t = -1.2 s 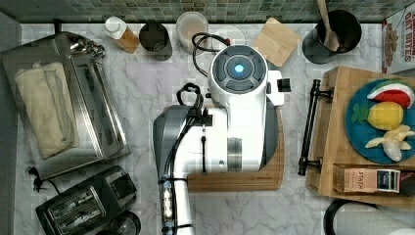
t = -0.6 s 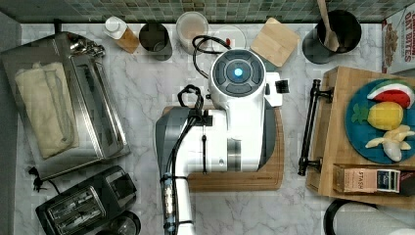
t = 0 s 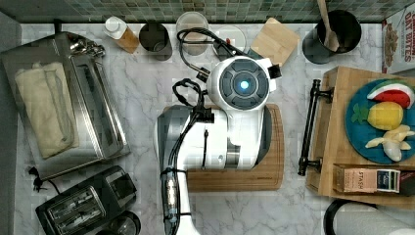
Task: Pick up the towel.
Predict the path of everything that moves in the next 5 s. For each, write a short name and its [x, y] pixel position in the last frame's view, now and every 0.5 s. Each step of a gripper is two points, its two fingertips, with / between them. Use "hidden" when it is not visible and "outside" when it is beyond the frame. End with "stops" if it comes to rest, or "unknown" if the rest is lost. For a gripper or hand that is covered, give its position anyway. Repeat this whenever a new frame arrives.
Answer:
folded pale yellow towel: [47, 108] [47, 108] [47, 108] [47, 108] [47, 108] [47, 108] [47, 108] [47, 108] [47, 108] [47, 108] [57, 95]
gripper: [219, 88]/[214, 85] [201, 84]/[195, 82] [176, 88]/[157, 87] [148, 90]/[115, 95] [129, 97]/[97, 106] [113, 97]/[81, 108] [78, 104]/[46, 119] [67, 108]/[33, 120] [69, 107]/[48, 113] [61, 107]/[54, 109] [68, 100]/[61, 102]

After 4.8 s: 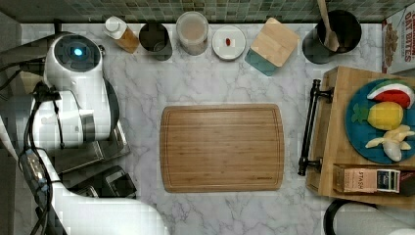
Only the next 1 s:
folded pale yellow towel: [47, 106] [90, 80] [170, 64]
gripper: [62, 102]/[54, 104] [90, 94]/[83, 96] [180, 74]/[173, 73]

